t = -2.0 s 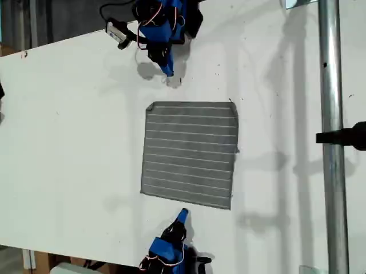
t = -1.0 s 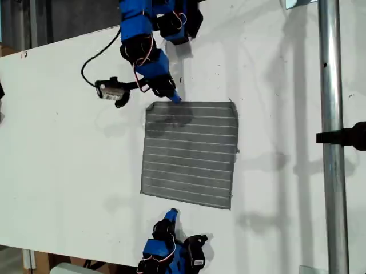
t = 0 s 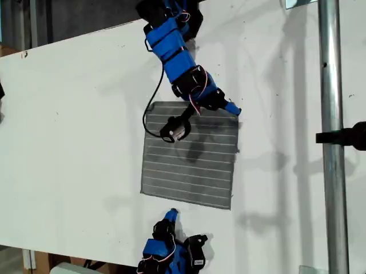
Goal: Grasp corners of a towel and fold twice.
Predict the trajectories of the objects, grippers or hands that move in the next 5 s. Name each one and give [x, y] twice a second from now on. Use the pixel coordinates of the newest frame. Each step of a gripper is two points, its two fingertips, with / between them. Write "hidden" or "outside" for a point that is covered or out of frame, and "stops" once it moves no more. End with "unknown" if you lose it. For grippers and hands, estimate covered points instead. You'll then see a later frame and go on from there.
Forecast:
grey striped towel: [189, 152] [189, 153] [188, 153] [188, 153] [188, 153] [188, 153] [188, 153] [188, 153] [189, 154] [190, 155] [174, 155]
robot's left gripper: [174, 208]/[174, 208] [174, 208]/[174, 208] [174, 207]/[174, 207] [168, 210]/[168, 210] [188, 208]/[188, 208] [205, 201]/[189, 206] [212, 196]/[200, 202] [220, 203]/[218, 204] [229, 208]/[228, 208] [203, 202]/[202, 202] [152, 193]/[152, 194]
robot's right gripper: [216, 102]/[198, 90] [218, 107]/[204, 95] [219, 112]/[218, 112] [218, 116]/[218, 116] [218, 116]/[218, 116] [218, 116]/[218, 116] [218, 116]/[218, 116] [218, 116]/[218, 116] [229, 117]/[229, 117] [215, 115]/[215, 114] [160, 114]/[160, 114]

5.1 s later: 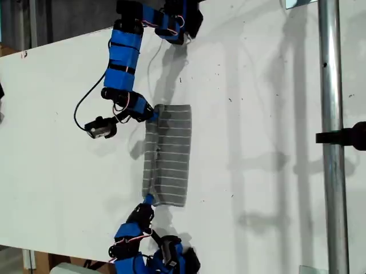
grey striped towel: [167, 155] [174, 156] [174, 154] [174, 154] [175, 153] [175, 151] [179, 112] [184, 115] [185, 120] stops
robot's left gripper: [152, 193]/[151, 193] [174, 196]/[174, 196] [172, 201]/[168, 204] [191, 209]/[188, 209] [198, 211]/[197, 211] [197, 211]/[197, 211] [196, 209]/[196, 209] [196, 209]/[196, 209] [196, 209]/[196, 209] [192, 211]/[191, 212] [193, 212]/[192, 213]
robot's right gripper: [157, 114]/[156, 114] [186, 114]/[186, 113] [172, 103]/[163, 87] [171, 83]/[169, 63] [170, 100]/[173, 82] [171, 124]/[172, 121] [171, 66]/[171, 66] [175, 120]/[175, 117] [143, 106]/[145, 102] [170, 74]/[170, 74] [172, 71]/[173, 70]

